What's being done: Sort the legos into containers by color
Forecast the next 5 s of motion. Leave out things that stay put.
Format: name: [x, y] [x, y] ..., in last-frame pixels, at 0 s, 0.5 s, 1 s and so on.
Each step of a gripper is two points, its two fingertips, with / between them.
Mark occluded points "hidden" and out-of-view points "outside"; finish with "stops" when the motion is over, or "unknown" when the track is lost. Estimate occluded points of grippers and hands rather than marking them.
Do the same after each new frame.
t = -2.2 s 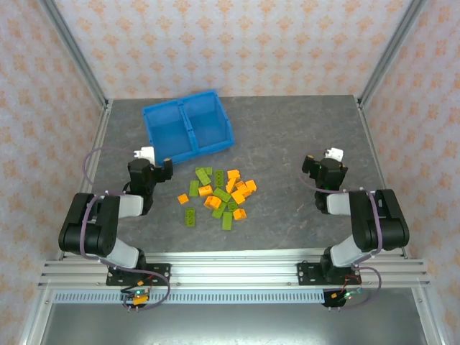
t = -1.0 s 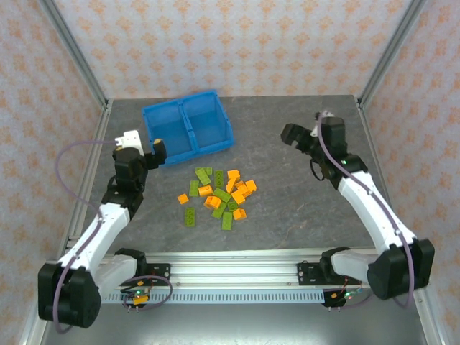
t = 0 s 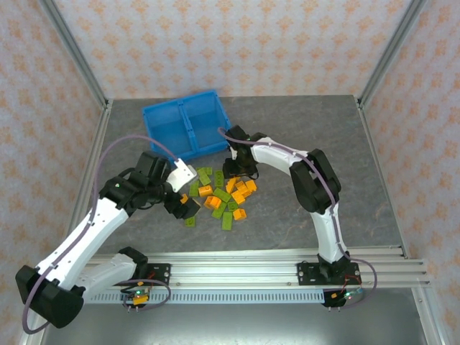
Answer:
orange lego brick: [234, 175] hidden hidden hidden [209, 134] [216, 132] [216, 132] [216, 132] [216, 132] hidden [216, 132]
green lego brick: [218, 178] [218, 178] [218, 178] [218, 178] [218, 178] [218, 178] [218, 178] [218, 177] [211, 168] [179, 137] [166, 141]
robot's left gripper: [182, 184]/[198, 205] [181, 183]/[197, 205] [177, 174]/[195, 197] [175, 175]/[194, 198] [174, 175]/[192, 198] [175, 177]/[193, 200] [174, 176]/[191, 199] [173, 175]/[191, 199] [171, 175]/[189, 198] [132, 162]/[162, 174] [130, 163]/[160, 173]
robot's right gripper: [228, 177]/[240, 175] [227, 154]/[236, 153] [205, 120]/[214, 119] [201, 125]/[211, 125] [200, 116]/[213, 115] [224, 141]/[240, 140] [215, 175]/[231, 174] [214, 180]/[226, 179] [216, 173]/[222, 173] [174, 142]/[181, 141] [166, 145]/[172, 143]

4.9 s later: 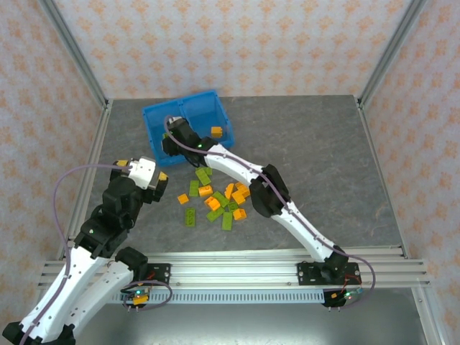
green lego brick: [166, 140] [168, 145] [169, 149] [169, 149] [169, 149] [169, 149] [169, 149] hidden hidden hidden [169, 149]
small orange lego brick: [183, 198] [183, 198] [183, 198] hidden hidden hidden hidden hidden [215, 141] [213, 143] hidden
robot's left gripper: [129, 162]/[160, 173] [129, 163]/[160, 173] [127, 163]/[158, 171] [143, 177]/[170, 170] [164, 210]/[181, 200] [174, 204]/[186, 197] [175, 200]/[181, 196] [188, 131]/[195, 128] [209, 128]/[217, 126] [200, 131]/[213, 127] [188, 174]/[202, 168]
robot's right gripper: [166, 144]/[171, 143] [164, 145]/[174, 143] [178, 138]/[193, 134] [227, 171]/[246, 164] [228, 177]/[247, 168] [228, 182]/[247, 173] [222, 190]/[239, 180] [221, 185]/[239, 176] [230, 183]/[250, 175] stops

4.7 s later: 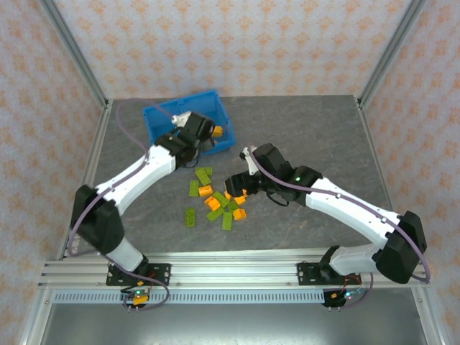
green lego brick: [203, 176] [203, 176] hidden hidden hidden hidden hidden [183, 139] stops
robot's left gripper: [191, 144]/[205, 138] [192, 177]/[206, 171] [200, 176]/[207, 173] [192, 160]/[199, 157] [164, 140]/[170, 137] [166, 138]/[178, 133] [162, 128]/[183, 128] [175, 193]/[187, 217] [183, 205]/[189, 234] [194, 188]/[200, 218] [187, 183]/[198, 212]
robot's right gripper: [229, 184]/[248, 177] [228, 185]/[247, 178] [229, 186]/[249, 179] [228, 188]/[247, 181] [228, 188]/[247, 180] [229, 189]/[248, 182] [215, 188]/[236, 183] [196, 190]/[215, 186] [202, 193]/[211, 191] [204, 164]/[214, 161] [202, 126]/[211, 125]

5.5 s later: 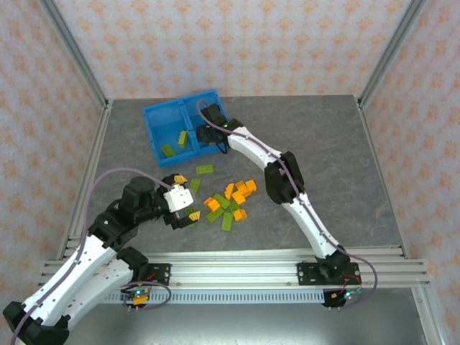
green lego brick: [205, 169] [205, 169] [205, 169] [205, 169] hidden hidden hidden hidden hidden hidden [170, 127]
robot's left gripper: [187, 182]/[198, 210] [185, 182]/[197, 210] [173, 176]/[192, 198] [190, 173]/[214, 174] [199, 170]/[222, 166] [192, 171]/[214, 168] [197, 171]/[210, 168] [186, 157]/[200, 152] [159, 134]/[171, 128] [161, 134]/[178, 125] [164, 128]/[191, 133]
robot's right gripper: [201, 135]/[212, 134] [198, 122]/[214, 121] [221, 147]/[238, 146] [231, 199]/[250, 192] [239, 206]/[258, 200] [239, 206]/[259, 201] [239, 206]/[260, 201] [239, 205]/[260, 202] [241, 202]/[262, 199] [243, 201]/[264, 199] [215, 206]/[236, 199]

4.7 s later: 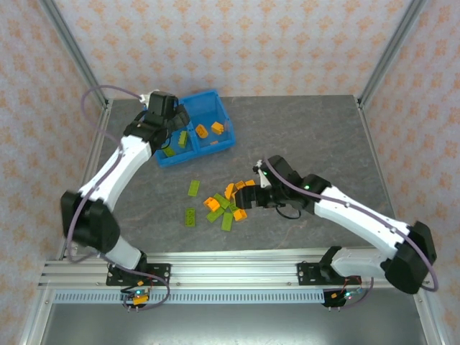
rounded orange lego brick: [212, 203] [212, 203] hidden hidden hidden hidden hidden [204, 142] stops
robot's left gripper: [159, 124]/[180, 114] [169, 162]/[189, 183] [179, 194]/[189, 221] [193, 180]/[200, 210] [168, 159]/[190, 182] [157, 158]/[181, 178] [155, 159]/[179, 178] [167, 161]/[192, 168] [180, 190]/[199, 193] [189, 191]/[197, 191] [187, 185]/[193, 185]
robot's right gripper: [238, 200]/[259, 198] [206, 209]/[224, 200] [210, 206]/[216, 203] [209, 176]/[215, 173] [207, 127]/[214, 126] [204, 137]/[212, 135] [205, 132]/[216, 130] [221, 165]/[235, 161] [225, 193]/[238, 189] stops

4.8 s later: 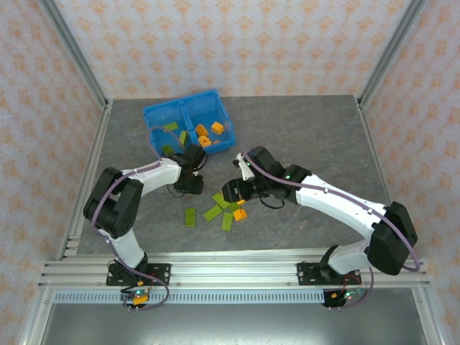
orange lego brick: hidden hidden hidden hidden hidden hidden [243, 189] [250, 190] stops
robot's left gripper: [190, 189]/[196, 190] [169, 152]/[175, 152] [160, 126]/[167, 125] [167, 132]/[176, 130] [160, 117]/[175, 114] [197, 166]/[205, 195] [206, 201]/[199, 229] [204, 207]/[196, 235] [204, 203]/[197, 232] [195, 182]/[200, 211] [180, 165]/[195, 190]
robot's right gripper: [224, 194]/[237, 191] [225, 194]/[238, 191] [229, 192]/[242, 189] [230, 192]/[243, 189] [231, 189]/[246, 187] [223, 187]/[238, 187] [222, 183]/[234, 184] [225, 189]/[234, 190] [220, 172]/[225, 173] [198, 121]/[203, 120] [207, 126]/[215, 125]

